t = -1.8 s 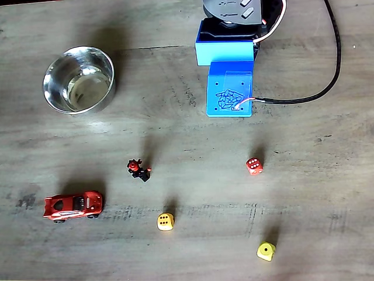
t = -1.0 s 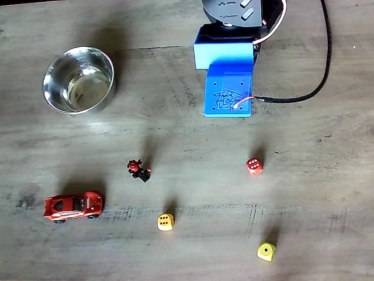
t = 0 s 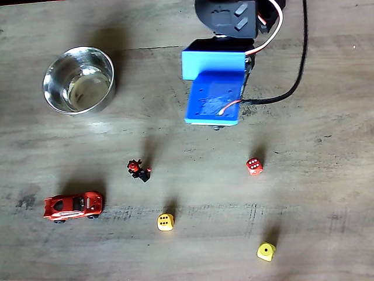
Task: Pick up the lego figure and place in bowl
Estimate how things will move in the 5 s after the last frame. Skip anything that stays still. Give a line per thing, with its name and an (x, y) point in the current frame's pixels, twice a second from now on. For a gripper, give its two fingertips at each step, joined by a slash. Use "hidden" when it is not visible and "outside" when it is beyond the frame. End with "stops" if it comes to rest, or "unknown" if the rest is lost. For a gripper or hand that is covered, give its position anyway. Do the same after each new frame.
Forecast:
black robot gripper: (216, 129)/(221, 128) (165, 163)/(171, 163) (125, 189)/(131, 191) (107, 204)/(113, 206) (112, 200)/(118, 202) (130, 173)/(136, 174) (144, 146)/(150, 145) (131, 143)/(138, 141) (117, 154)/(126, 151) (115, 153)/(130, 148) (112, 153)/(134, 145)

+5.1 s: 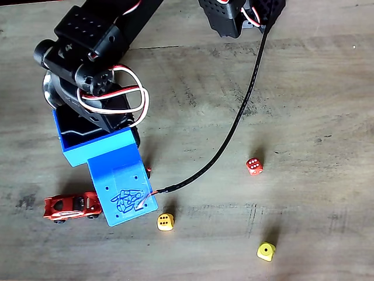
black robot gripper: (111, 153)/(134, 145) (115, 158)/(138, 149) (119, 163)/(142, 153) (122, 167)/(145, 156) (126, 169)/(148, 158) (129, 172)/(151, 161) (130, 174)/(152, 163) (130, 176)/(151, 166) stops

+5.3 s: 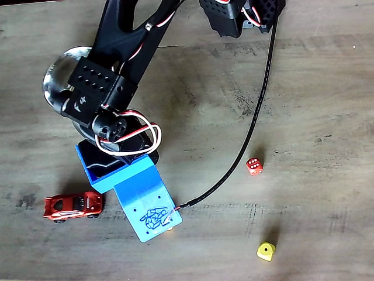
black and red lego figure: hidden hidden hidden hidden (60, 75) (68, 79) (81, 86) (91, 92) (91, 92) (91, 92) hidden
black robot gripper: (133, 174)/(150, 165) (133, 172)/(143, 167) (100, 149)/(110, 146) (45, 102)/(55, 102) (48, 80)/(58, 81) (58, 76)/(71, 77) (62, 78)/(82, 80) (66, 81)/(88, 82) (68, 86)/(76, 87) (83, 108)/(89, 109) (135, 131)/(140, 132)

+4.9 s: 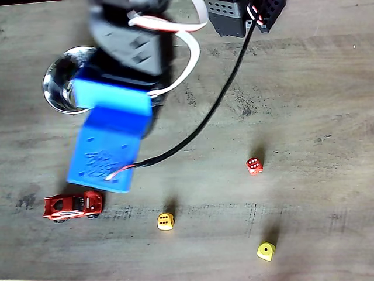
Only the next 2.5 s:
black robot gripper: (122, 132)/(127, 133) (186, 126)/(192, 126) (208, 95)/(214, 95) (225, 81)/(231, 81) (227, 85)/(233, 85) (230, 98)/(236, 98)

